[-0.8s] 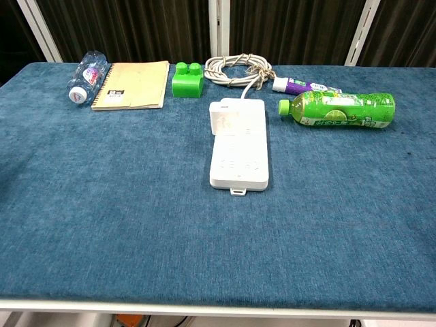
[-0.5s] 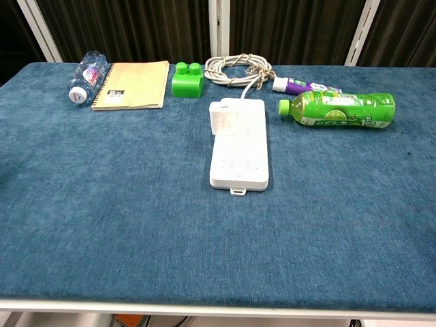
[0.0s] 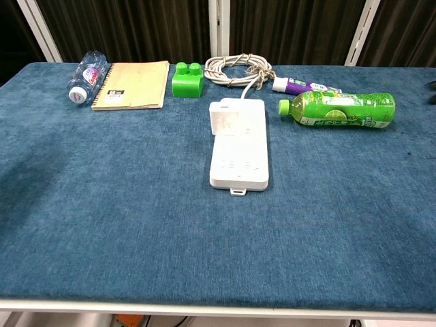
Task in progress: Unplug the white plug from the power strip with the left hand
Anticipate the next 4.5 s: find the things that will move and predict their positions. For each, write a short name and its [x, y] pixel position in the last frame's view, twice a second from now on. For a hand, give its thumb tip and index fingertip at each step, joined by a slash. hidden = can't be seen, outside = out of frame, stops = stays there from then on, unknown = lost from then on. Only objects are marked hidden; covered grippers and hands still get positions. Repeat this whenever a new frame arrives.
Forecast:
white plug: [224, 119] [224, 119] [224, 119] [224, 119] [225, 118] [228, 117] [230, 115] [218, 83] [171, 97] [126, 119]
left hand: outside [134, 105]/[168, 59] [201, 128]/[232, 93] [223, 132]/[246, 110] [228, 130]/[243, 118] [231, 128]/[243, 118] [233, 125]/[246, 114] [224, 92]/[236, 74] [163, 87]/[179, 51] [105, 90]/[125, 38]
right hand: outside [309, 192]/[275, 151] [283, 200]/[251, 160] [277, 203]/[245, 162] [277, 202]/[245, 162] [277, 203]/[245, 162] [276, 204]/[245, 162] [280, 199]/[250, 158] outside outside

